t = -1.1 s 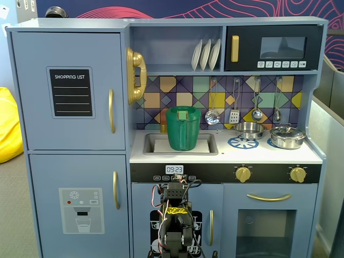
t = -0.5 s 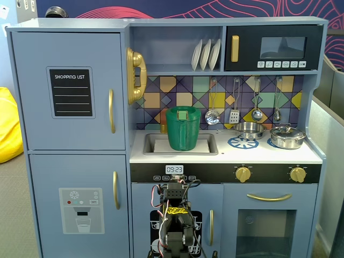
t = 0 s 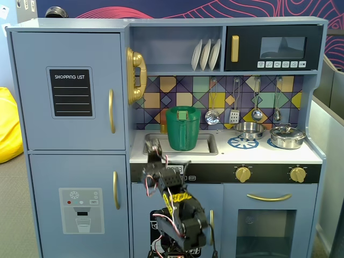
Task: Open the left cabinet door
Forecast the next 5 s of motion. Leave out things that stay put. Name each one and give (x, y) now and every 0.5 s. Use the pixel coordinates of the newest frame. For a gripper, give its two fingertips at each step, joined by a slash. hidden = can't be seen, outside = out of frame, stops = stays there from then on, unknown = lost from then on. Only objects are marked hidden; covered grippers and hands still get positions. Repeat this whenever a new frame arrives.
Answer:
blue cabinet door with shopping list: (71, 91) (71, 91) (71, 91) (71, 91) (71, 91) (69, 94) (63, 97) (63, 97) (63, 97) (56, 99) (49, 101)
black robot gripper: (143, 170)/(147, 169) (124, 134)/(133, 132) (108, 116)/(121, 114) (104, 120)/(118, 118) (102, 125)/(116, 123) (88, 127)/(104, 123) (83, 126)/(94, 118) (94, 127)/(101, 122) (105, 128)/(109, 125) (92, 132)/(97, 126) (102, 134)/(106, 129)

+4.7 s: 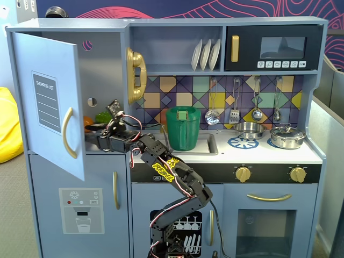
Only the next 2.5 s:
black robot gripper: (81, 135)/(85, 127) (116, 133)/(120, 131) (152, 158)/(155, 157) (174, 179)/(177, 179) (175, 188)/(177, 188) (175, 190)/(177, 190)

